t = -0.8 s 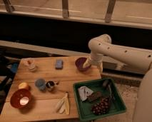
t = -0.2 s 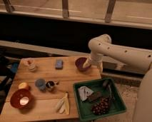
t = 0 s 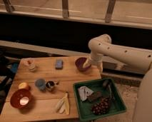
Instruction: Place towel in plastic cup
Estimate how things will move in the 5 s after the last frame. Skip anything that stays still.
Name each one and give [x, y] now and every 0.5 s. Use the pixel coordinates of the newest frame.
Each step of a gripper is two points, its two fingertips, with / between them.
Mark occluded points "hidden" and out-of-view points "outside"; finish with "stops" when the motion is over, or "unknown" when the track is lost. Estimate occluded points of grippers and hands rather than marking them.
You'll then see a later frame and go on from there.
robot's right gripper: [86, 67]/[102, 71] [86, 67]/[102, 71] [86, 67]/[102, 71] [86, 67]/[102, 71] [86, 68]/[103, 71] [87, 76]/[104, 81] [83, 85]/[100, 87] [81, 86]/[98, 88] [81, 86]/[97, 86] [80, 87]/[96, 87] [79, 88]/[95, 89]

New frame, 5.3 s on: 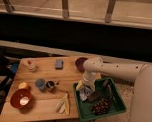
light grey towel: [85, 93] [85, 94] [84, 93] [84, 83] [75, 68] [73, 67] [63, 69] [51, 72] [44, 77] [38, 81] [40, 81]
robot's right gripper: [78, 90]/[93, 90] [81, 91]/[89, 91] [85, 90]/[86, 90] [85, 79]/[86, 79] [75, 64]/[77, 64] [73, 63]/[74, 63] [68, 63]/[69, 63] [53, 68]/[54, 68] [39, 74]/[41, 73] [33, 80]/[43, 75] [33, 80]/[47, 74]

